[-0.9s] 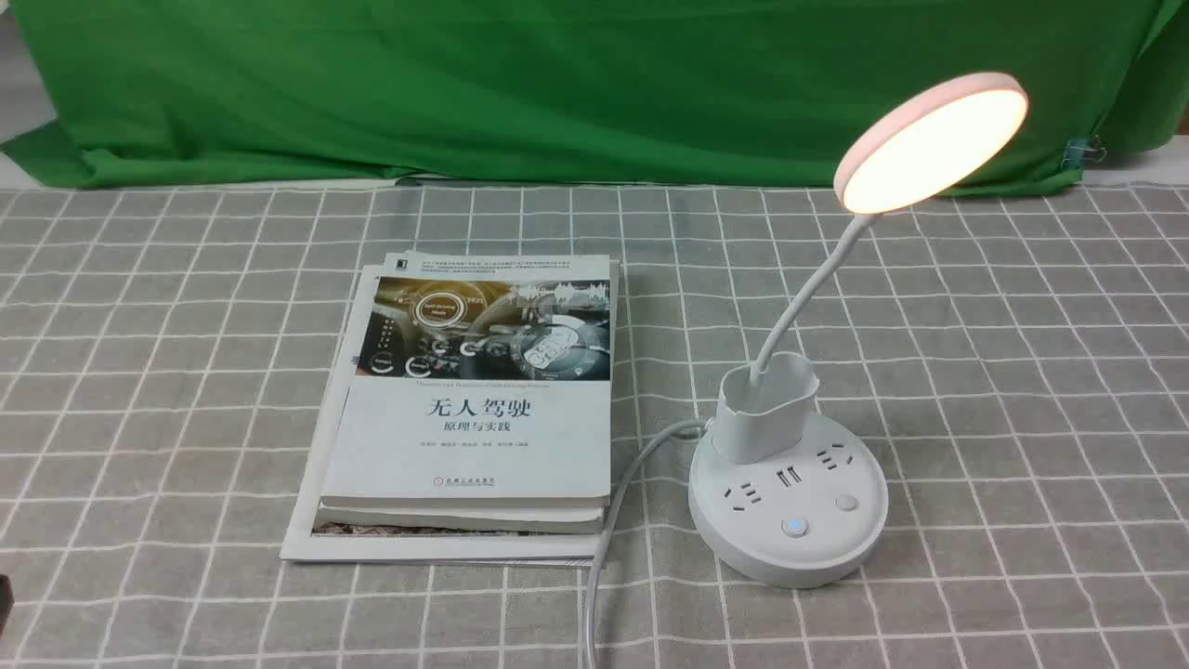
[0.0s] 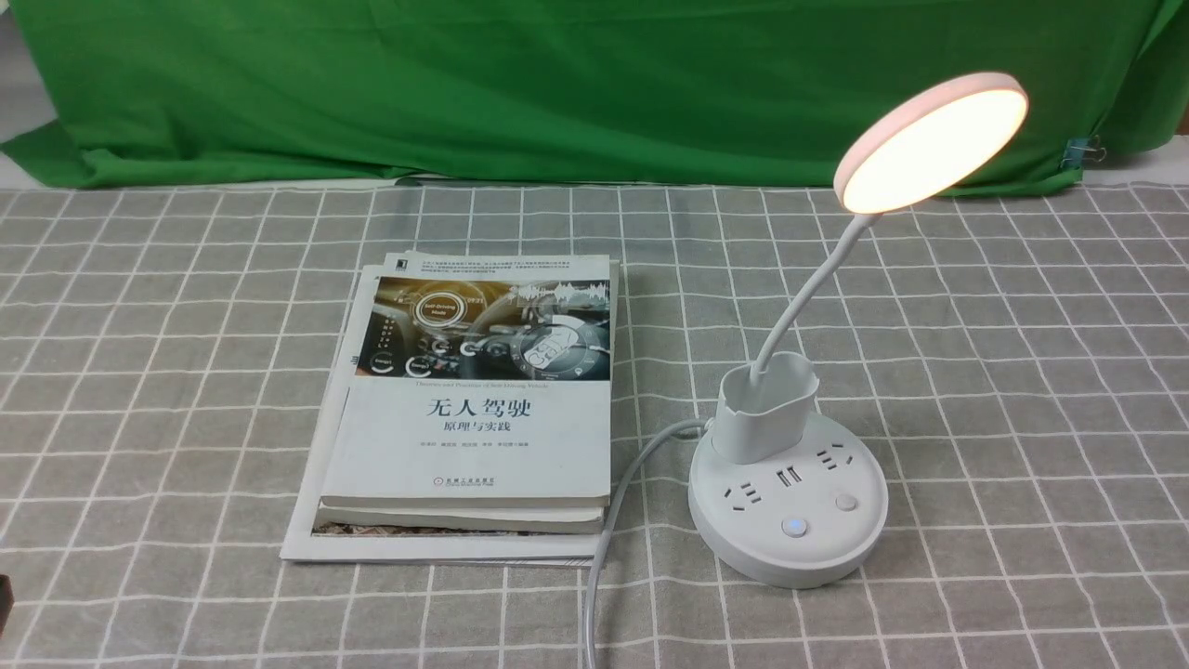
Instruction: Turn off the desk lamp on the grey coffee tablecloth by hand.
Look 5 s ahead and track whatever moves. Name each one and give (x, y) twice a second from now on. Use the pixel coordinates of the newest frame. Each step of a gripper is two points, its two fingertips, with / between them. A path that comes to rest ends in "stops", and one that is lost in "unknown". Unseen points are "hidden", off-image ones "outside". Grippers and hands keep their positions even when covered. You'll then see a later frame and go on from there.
robot's right gripper: outside outside outside (1091, 529)/(1104, 529) (1056, 517)/(1066, 517) (1015, 509)/(1024, 509) (950, 491)/(959, 490) (943, 484)/(953, 483) (880, 480)/(895, 476) (847, 491)/(852, 490) (843, 495)/(848, 493)

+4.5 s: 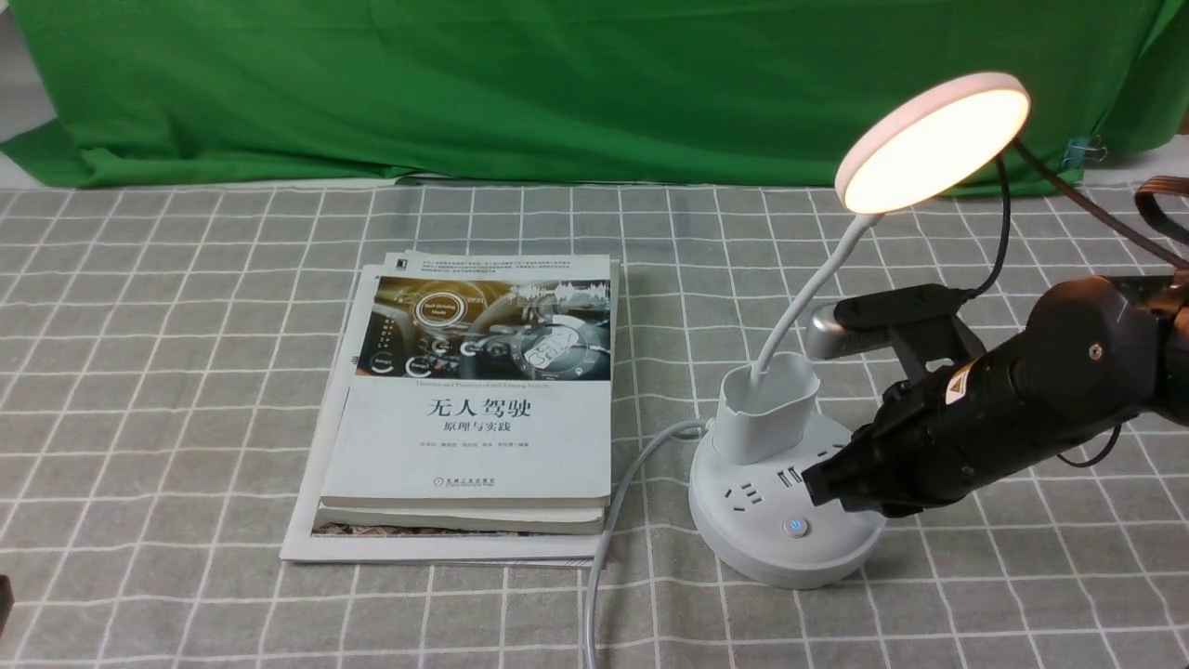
robot's right gripper: (847, 491)/(852, 490) (843, 495)/(848, 493) (841, 496)/(845, 494) (844, 447)/(848, 445) (837, 482)/(842, 481) (955, 391)/(960, 391) (1181, 378)/(1187, 377) outside outside outside outside

